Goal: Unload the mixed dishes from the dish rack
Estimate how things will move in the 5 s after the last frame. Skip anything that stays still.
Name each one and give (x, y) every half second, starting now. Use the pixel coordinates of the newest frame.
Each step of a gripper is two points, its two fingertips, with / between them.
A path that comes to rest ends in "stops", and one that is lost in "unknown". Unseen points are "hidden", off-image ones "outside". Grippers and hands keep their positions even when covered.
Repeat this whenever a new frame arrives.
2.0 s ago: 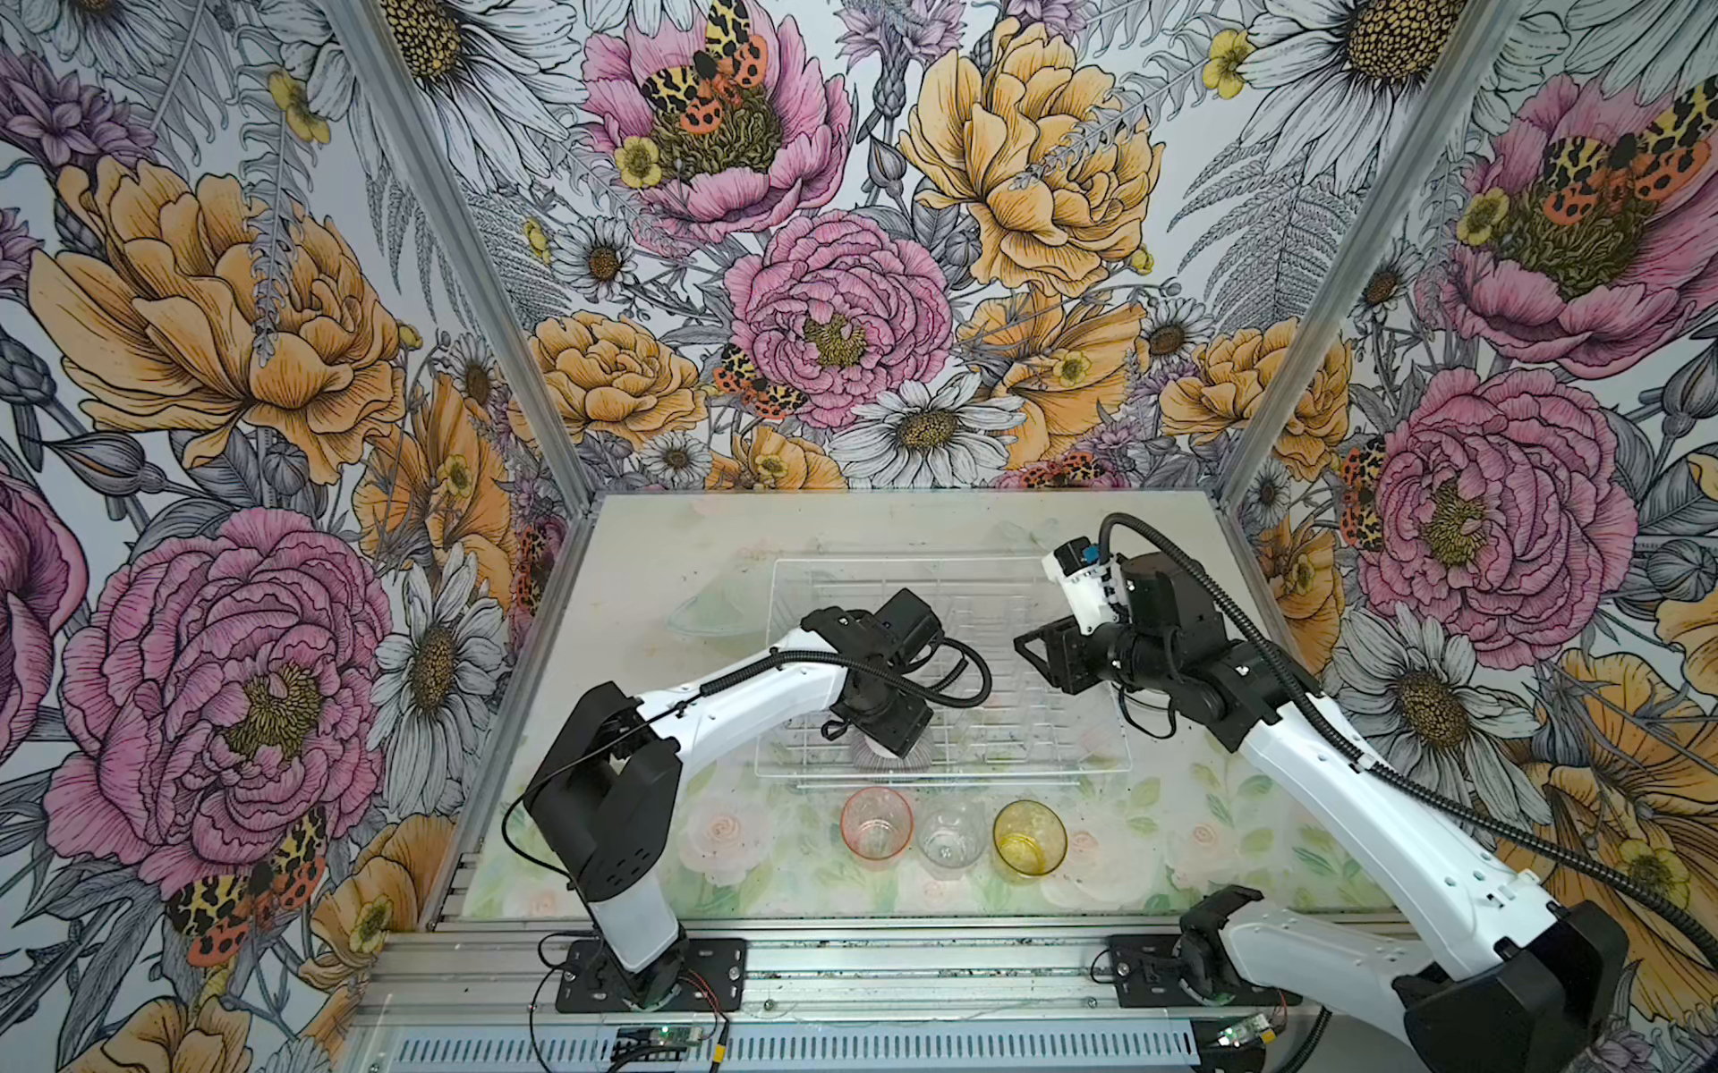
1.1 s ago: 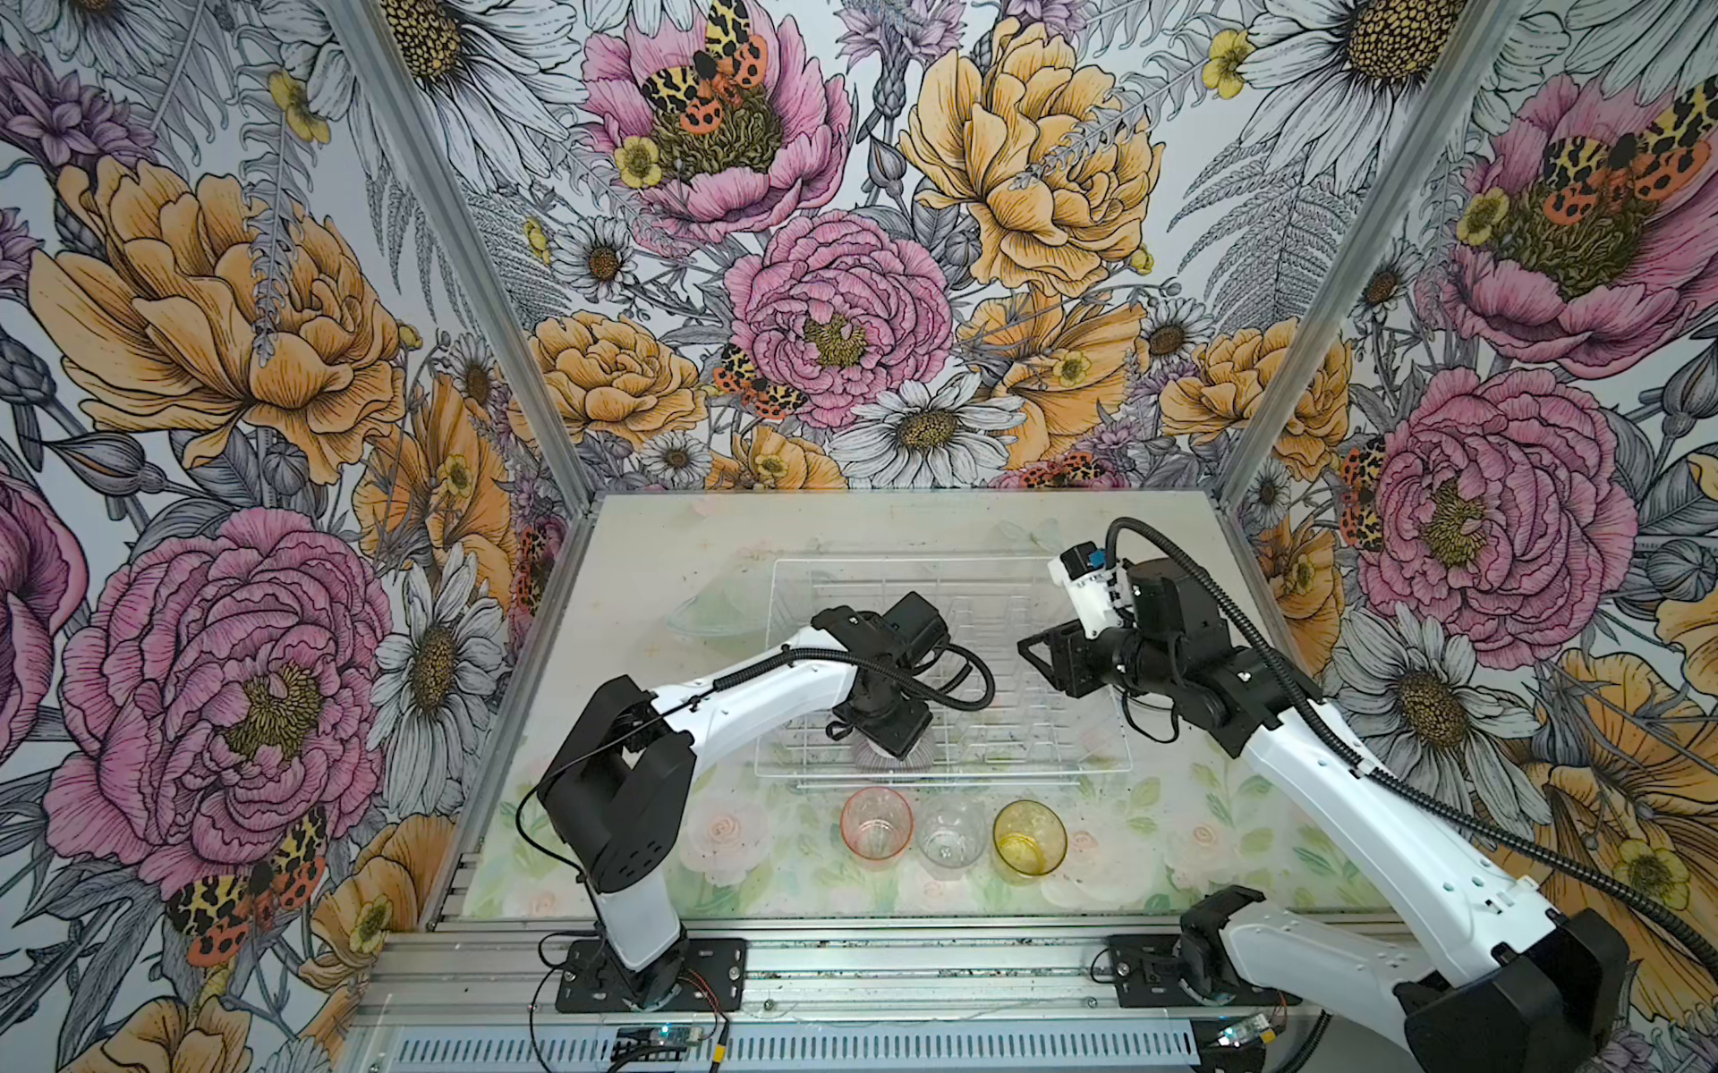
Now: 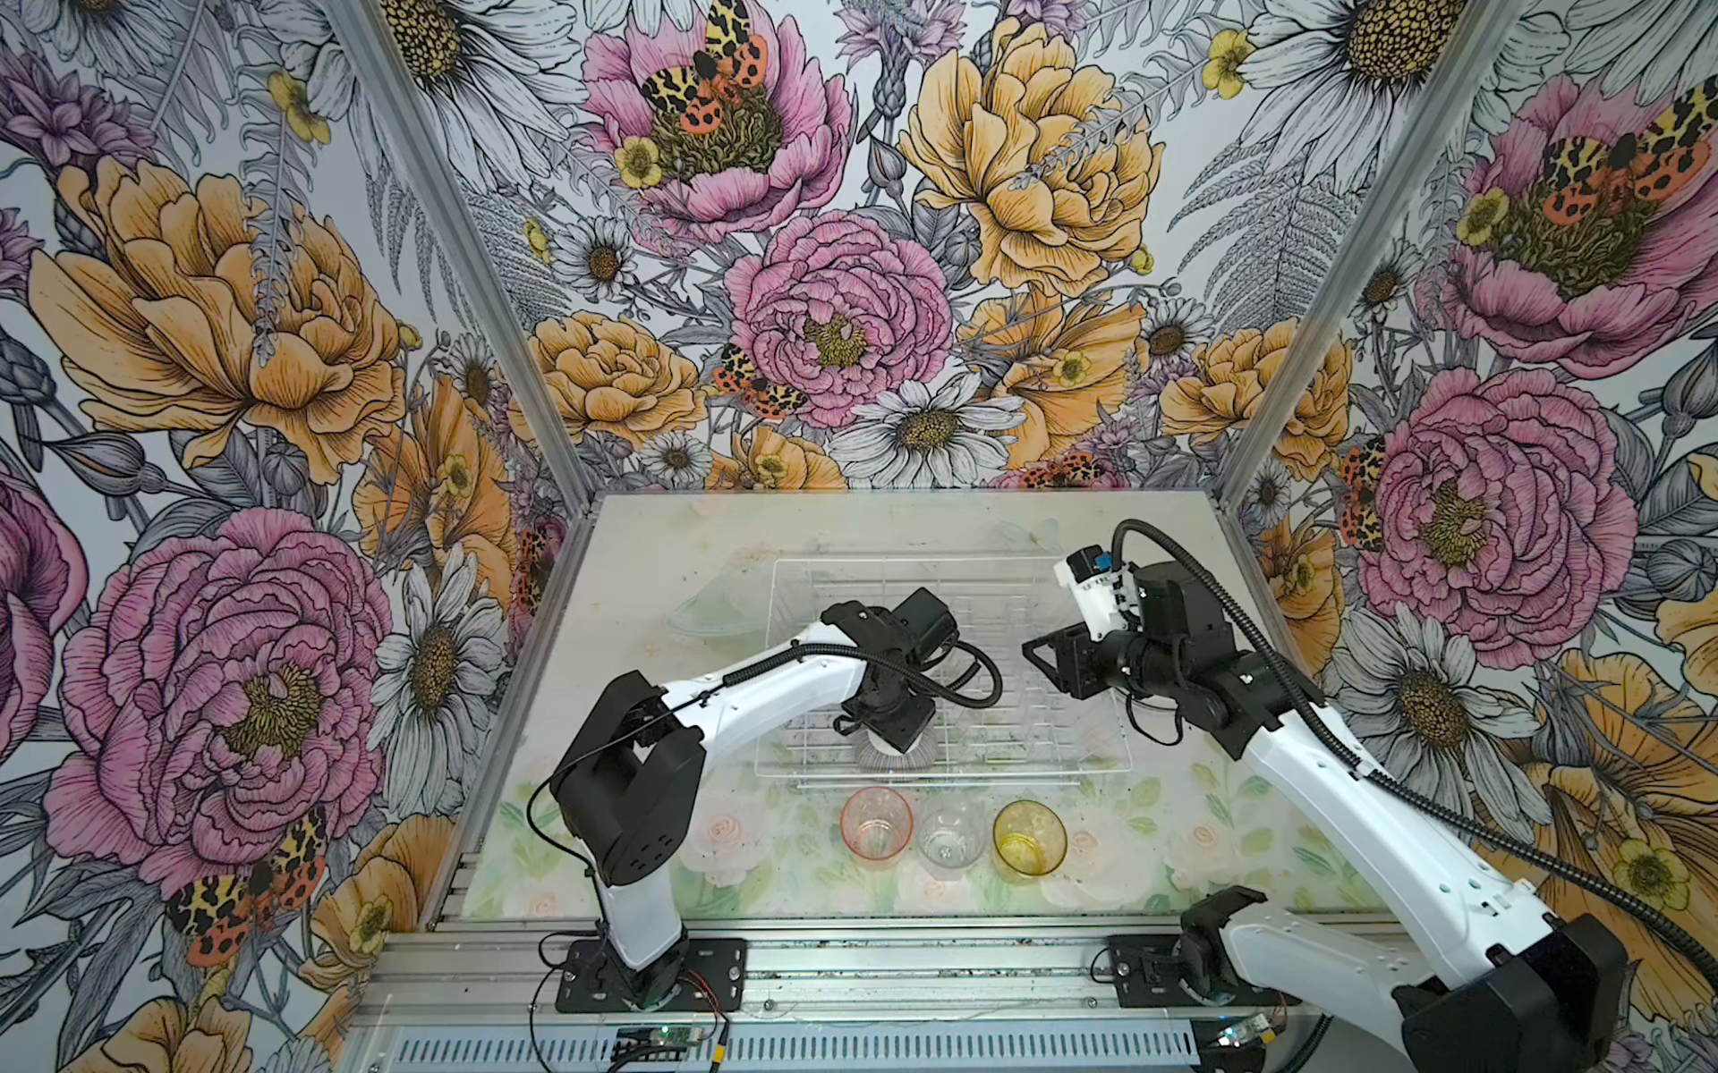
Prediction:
purple striped bowl: (883, 735) (883, 730) (886, 722) (895, 713) (903, 703) (912, 692) (923, 679) (933, 667) (939, 663) stops
robot's left gripper: (881, 717)/(912, 740) (873, 710)/(903, 730) (867, 697)/(897, 714) (867, 693)/(897, 706) (869, 684)/(898, 694) (874, 673)/(900, 679) (883, 665)/(906, 669) (895, 655)/(915, 657) (902, 652)/(920, 653) stops
robot's right gripper: (1025, 649)/(1047, 640) (1020, 651)/(1042, 643) (1003, 676)/(1023, 670) (981, 697)/(994, 692) (974, 705)/(984, 702) (969, 706)/(977, 704) (963, 694)/(968, 692) (962, 679)/(966, 677) (958, 667)/(960, 665) (947, 660)/(947, 659) (941, 659)/(941, 659)

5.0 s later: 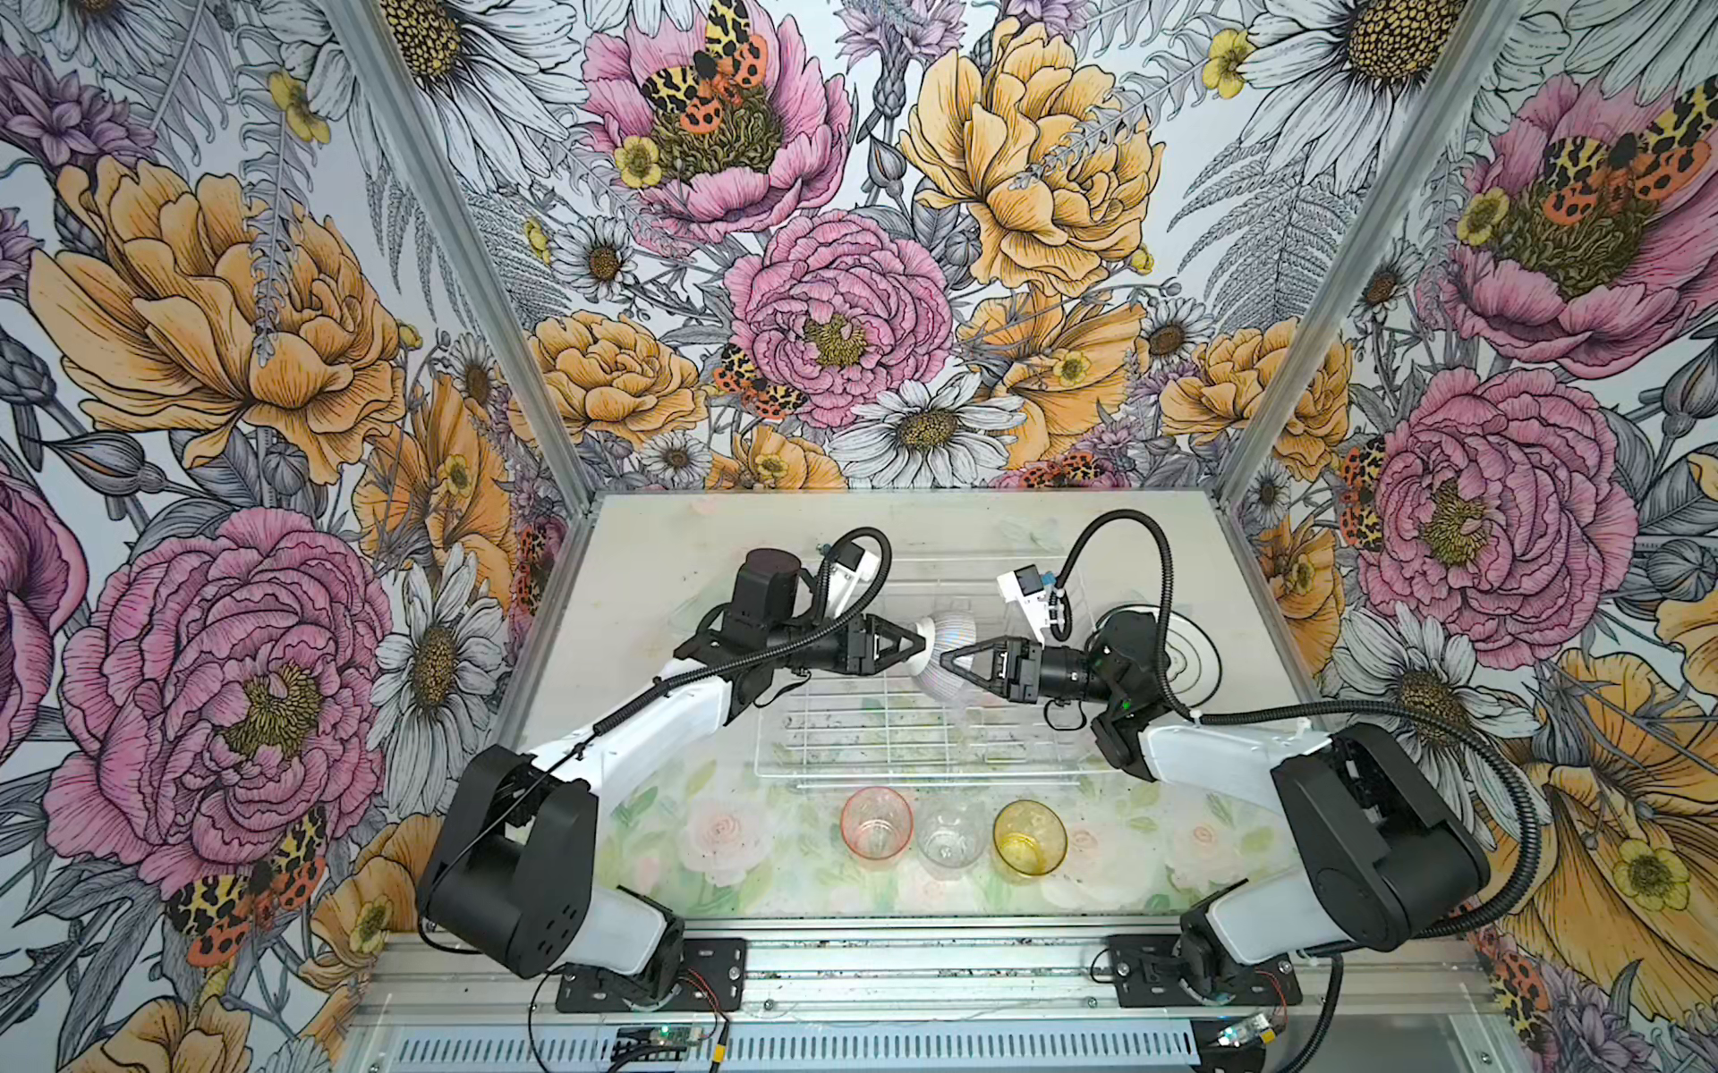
purple striped bowl: (945, 660) (948, 660) (950, 655) (971, 647) (986, 640) (965, 674) (888, 769) (811, 864) (789, 888) stops
robot's left gripper: (908, 645)/(924, 646) (903, 656)/(931, 660) (852, 626)/(888, 632) (807, 615)/(849, 618) (786, 616)/(831, 618) (773, 615)/(818, 614) (771, 614)/(816, 612) (767, 611)/(811, 607) (762, 601)/(807, 598) stops
robot's right gripper: (941, 659)/(941, 659) (940, 663)/(940, 663) (941, 658)/(942, 657) (956, 669)/(958, 667) (961, 667)/(965, 664) (939, 696)/(942, 692) (872, 781)/(873, 775) (823, 919)/(821, 913) (810, 936)/(808, 931) (806, 931)/(804, 926) (804, 922)/(801, 917)

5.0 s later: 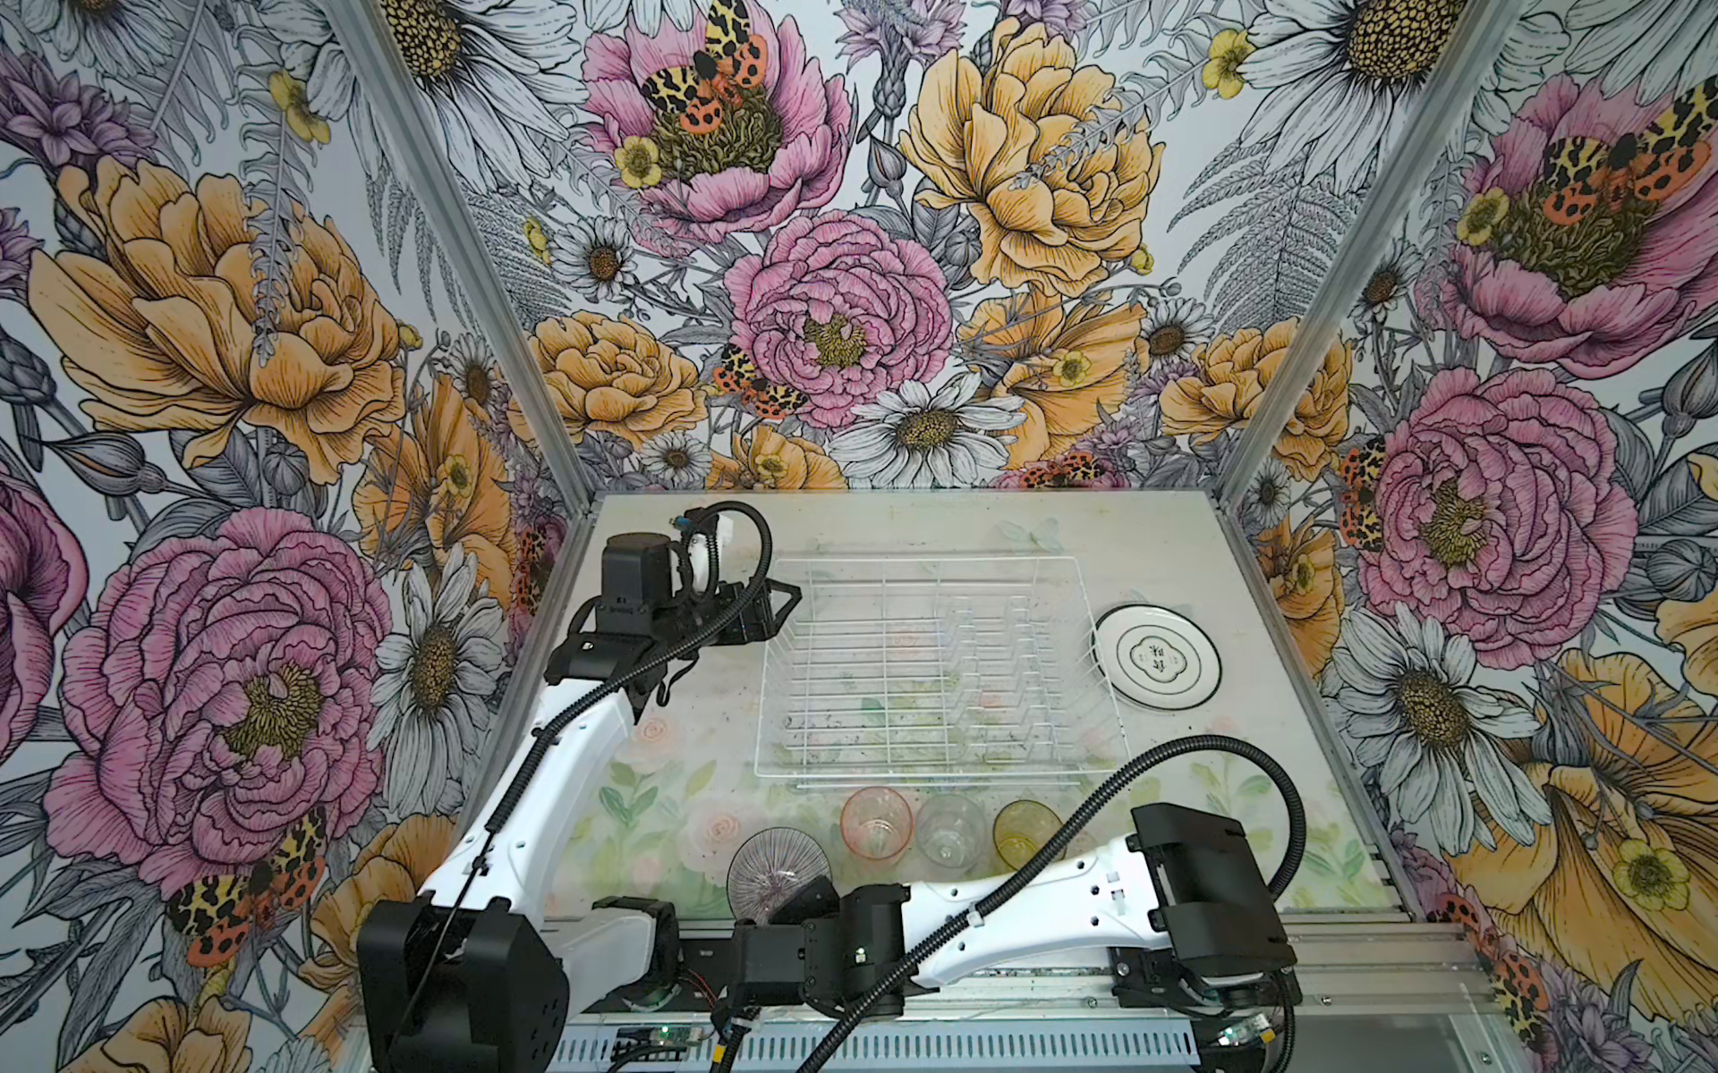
purple striped bowl: (778, 880) (785, 864) (791, 857) (793, 854) stops
robot's right gripper: (804, 922)/(801, 917) (808, 903)/(806, 899) (818, 898)/(816, 894) (817, 895)/(814, 891) (821, 891)/(819, 887) (822, 889)/(819, 885) (822, 879)/(819, 875) (821, 879)/(812, 864) (824, 884)/(808, 856) (820, 880)/(803, 848) (812, 882)/(795, 847)

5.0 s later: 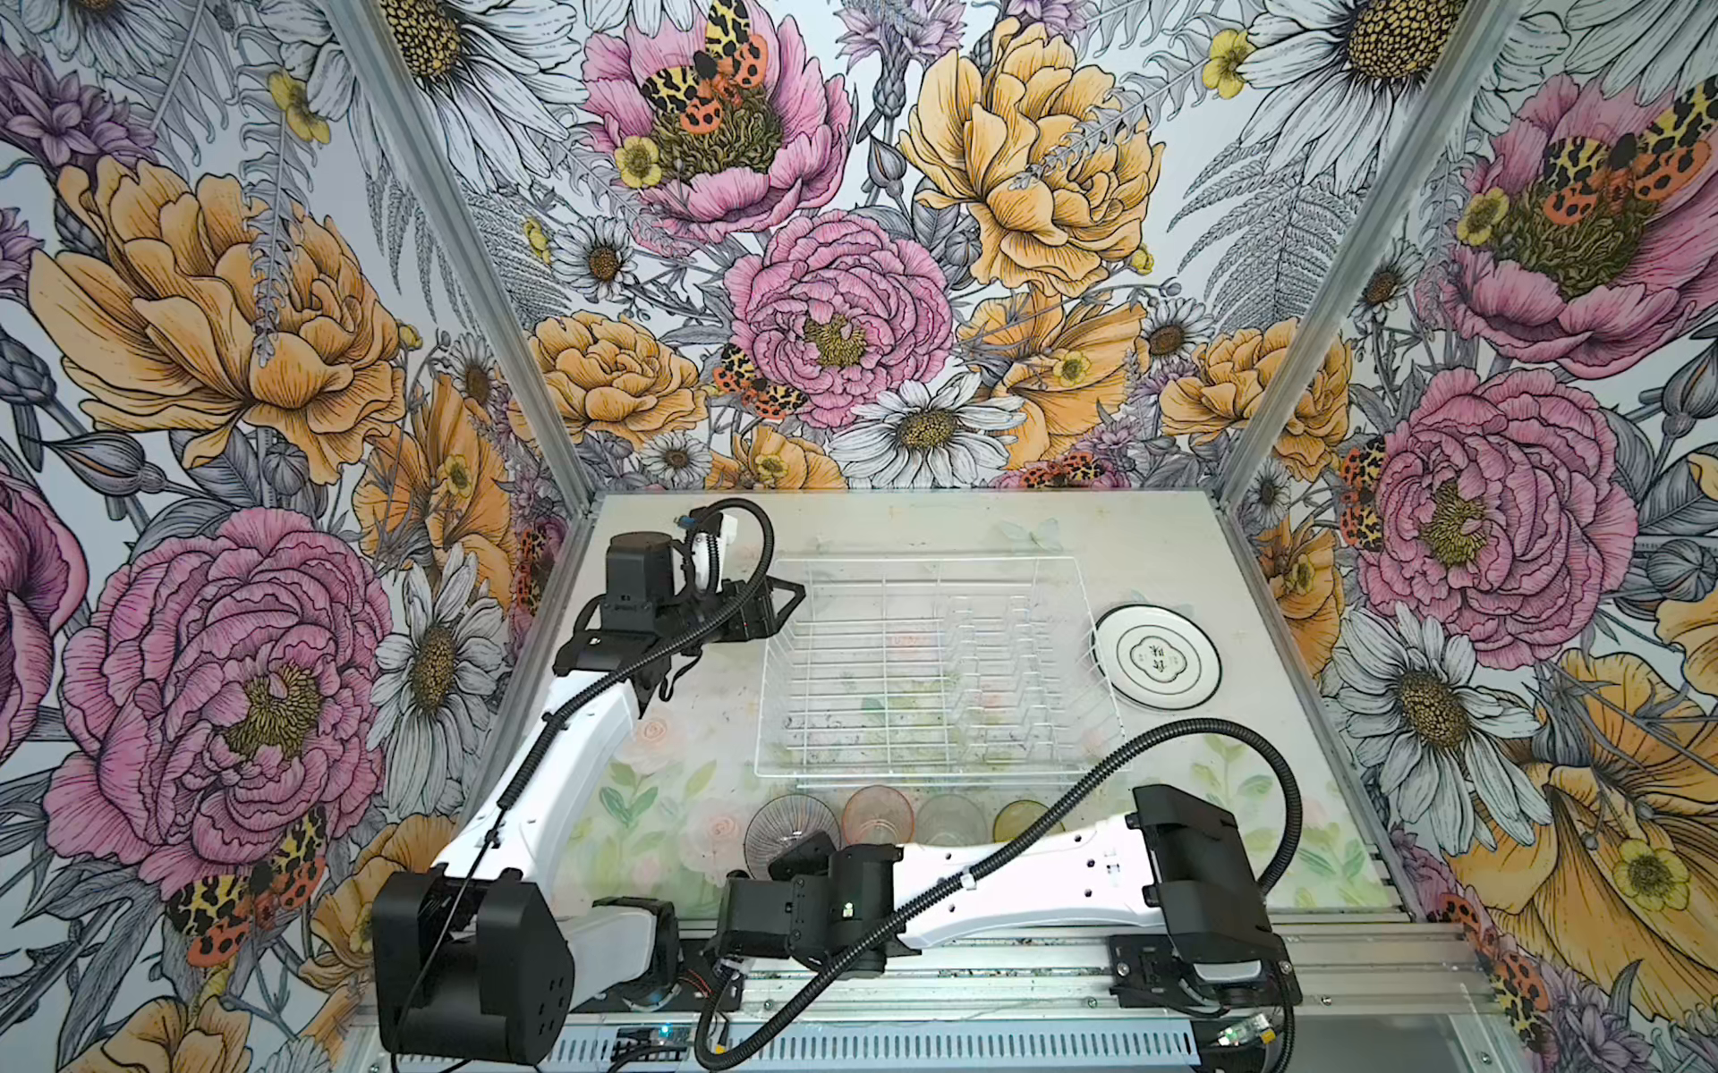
robot's left gripper: (761, 596)/(802, 592) (755, 594)/(797, 590) (732, 598)/(776, 592) (692, 616)/(746, 609) (650, 629)/(717, 621) (659, 633)/(724, 630) (663, 620)/(728, 620) stops
robot's right gripper: (812, 882)/(795, 847) (828, 839)/(820, 797) (984, 657)/(1016, 615) (1170, 605)/(1236, 601) (1192, 589)/(1254, 600) (1207, 597)/(1266, 613) (1192, 626)/(1245, 644) (1166, 621)/(1217, 637) (1136, 623)/(1205, 638) stops

